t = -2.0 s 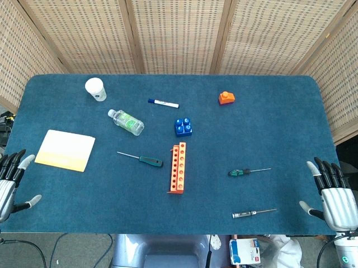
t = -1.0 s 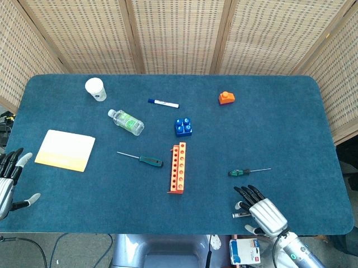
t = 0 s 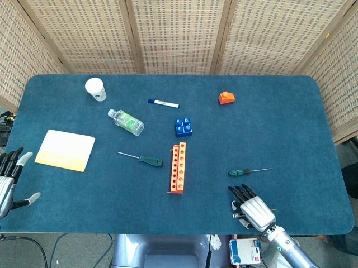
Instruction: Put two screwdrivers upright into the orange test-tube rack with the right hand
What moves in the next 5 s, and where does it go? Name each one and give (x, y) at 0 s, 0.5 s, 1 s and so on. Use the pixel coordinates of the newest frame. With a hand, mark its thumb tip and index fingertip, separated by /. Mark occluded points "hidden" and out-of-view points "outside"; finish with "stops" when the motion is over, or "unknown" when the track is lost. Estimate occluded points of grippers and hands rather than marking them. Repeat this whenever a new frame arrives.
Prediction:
silver and black screwdriver: (250, 213) (249, 213) (245, 194) (229, 175) (204, 170) (187, 173) (179, 172) (176, 172) stops
right robot hand: (241, 220)/(234, 209) (240, 219)/(237, 212) (237, 200)/(236, 193) (223, 180)/(223, 171) (200, 174)/(200, 165) (184, 178)/(184, 169) (178, 176)/(177, 167) (173, 177)/(173, 168) (171, 178)/(171, 168) stops

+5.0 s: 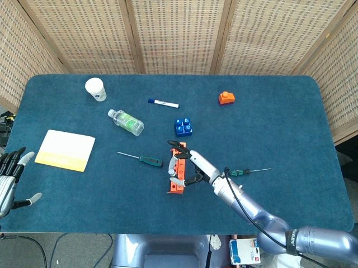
silver and black screwdriver: (173, 174) (176, 177) (176, 181) (177, 181) (178, 182) stops
right robot hand: (171, 178)/(170, 169) (174, 182)/(173, 173) (174, 185)/(172, 176) (176, 185)/(175, 176) (177, 186)/(175, 177) (176, 186)/(175, 178) (176, 188)/(168, 173) (177, 182)/(168, 155) (184, 188)/(171, 158) (209, 185)/(195, 156) (239, 174)/(229, 147)

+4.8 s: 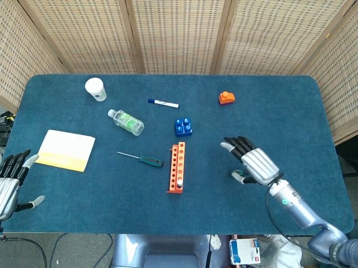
small green and black screwdriver: (244, 172) (244, 172) (244, 172) (244, 172) (244, 172) (244, 172) (243, 172) (240, 166) (223, 157) (202, 154) (183, 151)
right robot hand: (232, 174)/(221, 144) (249, 175)/(241, 152) (243, 179)/(237, 164) (238, 179)/(233, 166) (236, 179)/(232, 168) (236, 178)/(233, 169) (236, 177)/(234, 169) (233, 170)/(232, 161) (217, 162)/(217, 152) (197, 159)/(197, 149) (180, 156)/(179, 145)

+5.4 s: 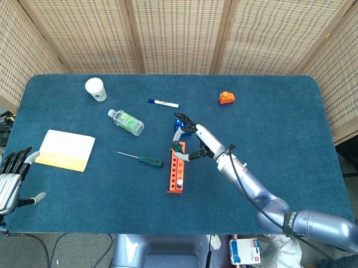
small green and black screwdriver: (178, 148) (173, 148) (169, 150) (169, 150) (171, 152) (174, 156) (178, 159) (179, 161) (179, 163) (179, 163) (184, 163)
right robot hand: (175, 153)/(174, 142) (169, 153)/(169, 143) (165, 155)/(165, 144) (165, 155)/(165, 145) (167, 157)/(167, 146) (171, 161)/(170, 150) (175, 163)/(174, 153) (177, 165)/(176, 155) (176, 167)/(175, 157) (175, 169)/(173, 159) (177, 167)/(172, 158)

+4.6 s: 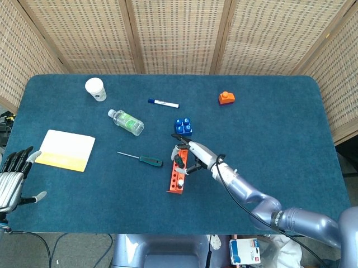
small green and black screwdriver: (180, 162) (185, 163) (188, 163) (188, 163) (188, 163) (188, 163) (188, 163) (186, 163) stops
right robot hand: (176, 169)/(172, 160) (177, 167)/(172, 158) (179, 164)/(171, 152) (190, 168)/(178, 143) (204, 172)/(190, 134) (203, 166)/(189, 128) (199, 164)/(186, 126) (193, 163)/(182, 124) (190, 162)/(178, 122) (201, 163)/(188, 123) (252, 167)/(246, 126)

